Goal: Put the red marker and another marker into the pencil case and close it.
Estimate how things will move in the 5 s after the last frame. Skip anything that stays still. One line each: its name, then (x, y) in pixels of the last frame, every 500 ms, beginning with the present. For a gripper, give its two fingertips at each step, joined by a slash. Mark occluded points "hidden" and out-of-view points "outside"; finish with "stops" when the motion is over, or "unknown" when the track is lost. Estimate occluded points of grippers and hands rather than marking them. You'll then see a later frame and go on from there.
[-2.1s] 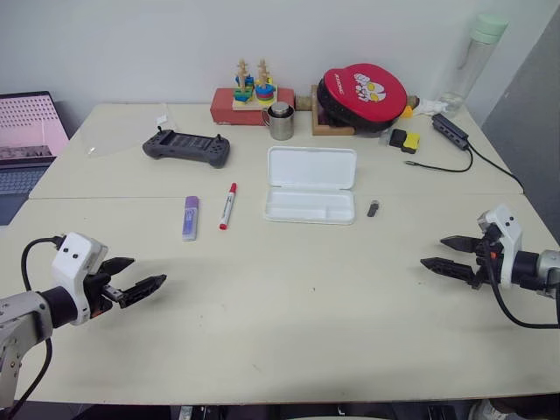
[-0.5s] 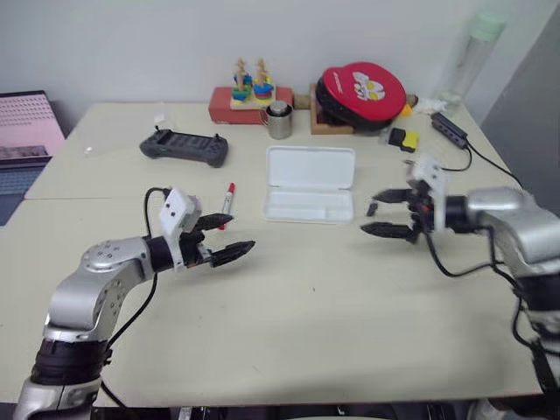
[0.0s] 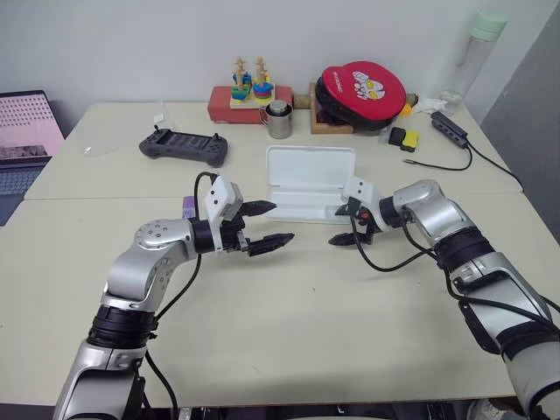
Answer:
white plastic pencil case: (311, 186) (309, 186) (306, 201) (290, 237) (287, 245) (286, 245) (285, 245) (285, 245) (285, 245) (287, 245) (292, 243)
red and white marker: hidden hidden hidden (224, 207) (224, 207) (224, 207) (224, 207) (239, 209) (263, 214) (282, 228) (283, 262)
left gripper: (294, 234)/(277, 206) (298, 232)/(280, 201) (282, 244)/(264, 213) (256, 247)/(235, 220) (245, 226)/(219, 207) (239, 221)/(215, 209) (234, 217)/(211, 211) (240, 221)/(229, 218) (258, 227)/(248, 220) (272, 240)/(265, 230) (276, 270)/(272, 259)
right gripper: (328, 241)/(334, 213) (331, 228)/(333, 217) (327, 242)/(329, 236) (322, 279)/(322, 269) (312, 272)/(313, 252) (299, 228)/(307, 199) (286, 185)/(301, 145) (296, 187)/(310, 145) (317, 200)/(329, 157) (334, 215)/(344, 171) (334, 237)/(342, 193)

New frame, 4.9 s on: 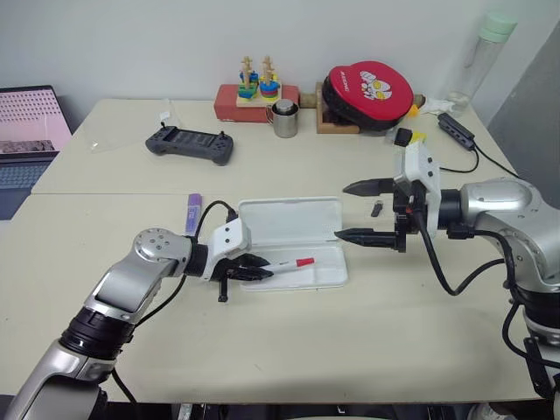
red and white marker: (282, 266) (291, 247) (285, 255) stops
purple highlighter: (193, 215) (193, 215) (193, 215) (193, 215) (193, 215) (193, 215) (191, 203) (249, 247) (266, 269) (267, 272) (266, 274)
left gripper: (274, 274)/(270, 263) (283, 253)/(280, 243) (283, 260)/(277, 236) (251, 141)/(216, 130) (211, 213)/(178, 212) (205, 215)/(185, 216) (198, 206)/(183, 206) (253, 255)/(248, 241) (269, 279)/(268, 260) (275, 273)/(271, 250) (283, 254)/(273, 219)
right gripper: (334, 234)/(342, 190) (334, 250)/(340, 207) (333, 252)/(339, 208) (315, 202)/(328, 160) (299, 176)/(316, 136) (300, 176)/(317, 136) (304, 178)/(321, 137) (331, 222)/(341, 177) (336, 263)/(340, 215) (335, 259)/(342, 214) (336, 243)/(348, 204)

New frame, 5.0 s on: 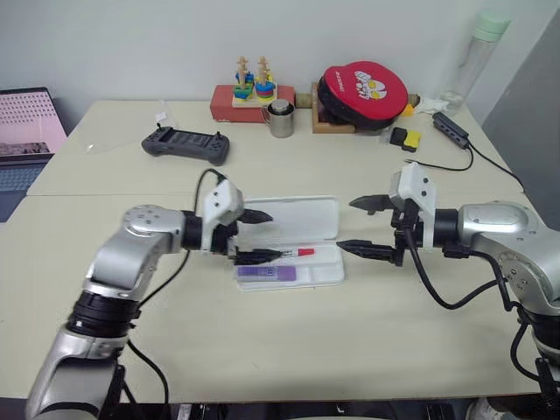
small dark USB drive: (377, 208) (377, 208) (377, 208) (377, 208) (377, 208) (377, 208) (374, 208) (368, 213) (361, 219) (343, 246) (336, 266)
left gripper: (283, 254)/(273, 219) (229, 263)/(220, 228) (237, 274)/(231, 238) (243, 274)/(237, 238) (250, 275)/(243, 239) (273, 251)/(263, 216) (342, 213)/(324, 178) (324, 221)/(309, 186) (303, 234)/(290, 196) (282, 258)/(273, 217) (277, 270)/(270, 228)
right gripper: (336, 243)/(348, 204) (333, 244)/(346, 205) (333, 243)/(346, 204) (333, 243)/(346, 204) (333, 243)/(346, 204) (339, 227)/(357, 193) (353, 208)/(382, 200) (354, 216)/(374, 210) (353, 223)/(363, 217) (339, 250)/(341, 244) (332, 270)/(333, 263)

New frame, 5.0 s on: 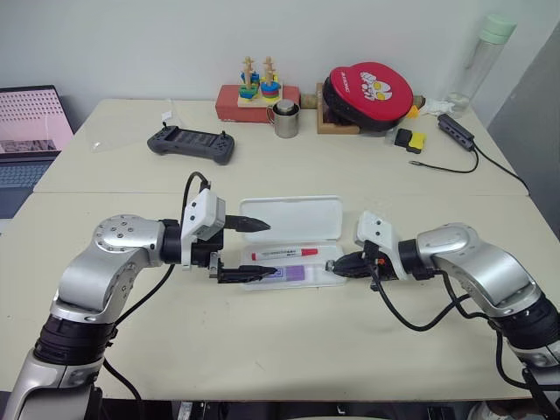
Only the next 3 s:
white plastic pencil case: (292, 243) (292, 243) (292, 243) (285, 244) (286, 255) (288, 267) (291, 266)
small dark USB drive: (336, 266) (330, 273) (329, 274) (324, 273) (324, 274) (324, 275) hidden
left gripper: (277, 270)/(270, 228) (280, 267)/(271, 227) (263, 219)/(239, 190) (252, 212)/(227, 186) (249, 240)/(228, 209) (247, 252)/(229, 221) (248, 232)/(227, 206)
right gripper: (332, 270)/(333, 263) (325, 279)/(329, 255) (316, 168)/(328, 147) (316, 180)/(318, 178) (307, 217)/(309, 213) (311, 248)/(313, 244) (312, 245)/(313, 241)

